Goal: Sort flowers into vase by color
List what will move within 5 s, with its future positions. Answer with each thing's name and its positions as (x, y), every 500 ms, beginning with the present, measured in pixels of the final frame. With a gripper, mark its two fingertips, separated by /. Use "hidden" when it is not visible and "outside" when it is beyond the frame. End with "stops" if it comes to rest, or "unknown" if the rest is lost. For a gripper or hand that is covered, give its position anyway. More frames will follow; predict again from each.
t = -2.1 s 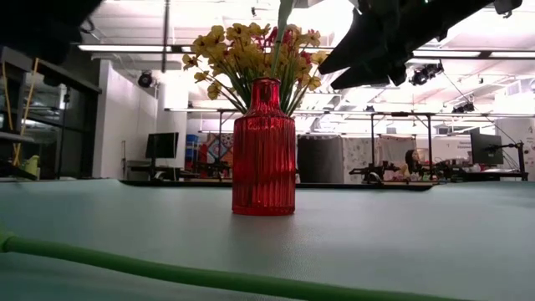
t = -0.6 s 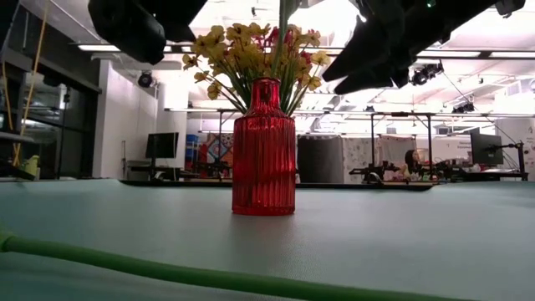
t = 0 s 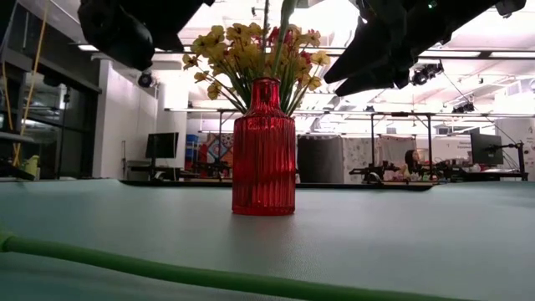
flower with long green leafy stem: (266, 21) (271, 38) (267, 67) (267, 71) (264, 75) (264, 75) (263, 75) (263, 75) (263, 75) (263, 75) hidden
robot's left gripper: outside outside outside outside outside outside (214, 31)/(205, 11) outside outside stops
robot's right gripper: (325, 80)/(336, 93) (325, 80)/(336, 93) (325, 80)/(336, 93) (325, 80)/(336, 93) (325, 80)/(336, 93) (328, 85)/(339, 97) (322, 78)/(335, 93) (314, 96)/(327, 109) (312, 56)/(309, 106) (185, 239)/(223, 266) (161, 218)/(194, 217)

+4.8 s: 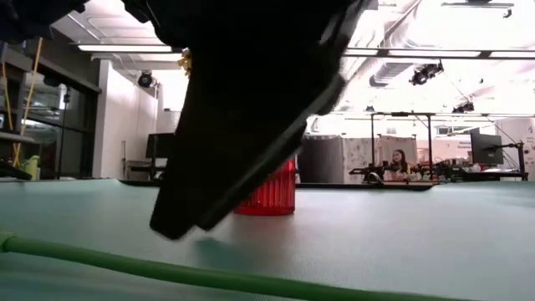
yellow tulip with green stem: (167, 272) (167, 272) (167, 272) (167, 272) (167, 272) (172, 254) (195, 226) (277, 210) (366, 207) (371, 206) (364, 208)
robot's right gripper: (167, 226)/(201, 226) (158, 222)/(198, 233) (175, 220)/(228, 257) (234, 264)/(259, 251) outside/(278, 265) outside/(296, 291) (377, 246)/(377, 245) outside outside outside (468, 204)/(447, 198)

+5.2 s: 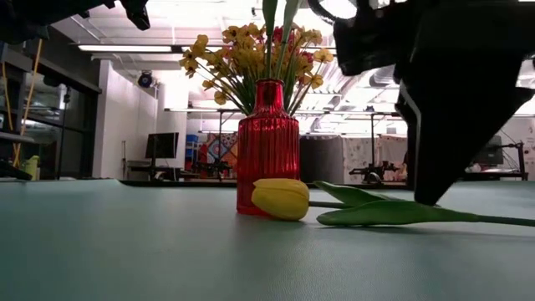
yellow tulip with green stem: (364, 208) (364, 208) (372, 207) (453, 176) (408, 125) (335, 49) (299, 13) (293, 12) (291, 19) (281, 50) (275, 75)
robot's right gripper: (423, 202)/(416, 190) (438, 246)/(427, 235) (456, 240)/(455, 239) outside (418, 148)/(418, 148) (325, 2)/(325, 2) outside outside outside outside outside

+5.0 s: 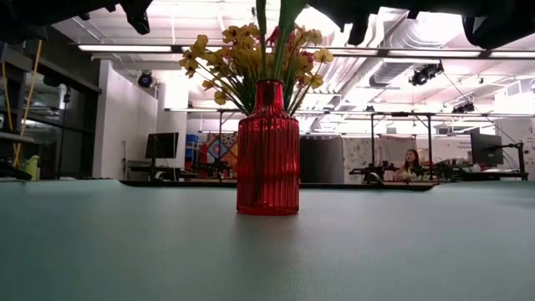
robot's left gripper: outside outside (180, 15)/(174, 2) (172, 67)/(167, 58) (172, 67)/(169, 58) (172, 67)/(169, 59) (172, 68)/(170, 59) (171, 67)/(169, 58) (151, 37)/(144, 25) outside (133, 17)/(124, 3)
robot's right gripper: outside outside (345, 38)/(359, 53) (373, 72)/(387, 81) (399, 142)/(415, 143) (403, 129)/(411, 133) (405, 120)/(405, 120) (406, 123)/(406, 123) (408, 103)/(408, 104) (412, 81)/(413, 82) (412, 82)/(413, 84)

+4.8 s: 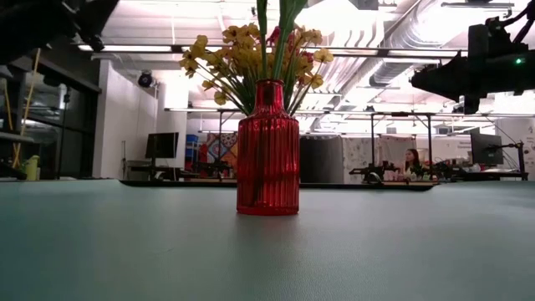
robot's left gripper: outside (142, 62)/(133, 51) (142, 75)/(133, 66) stops

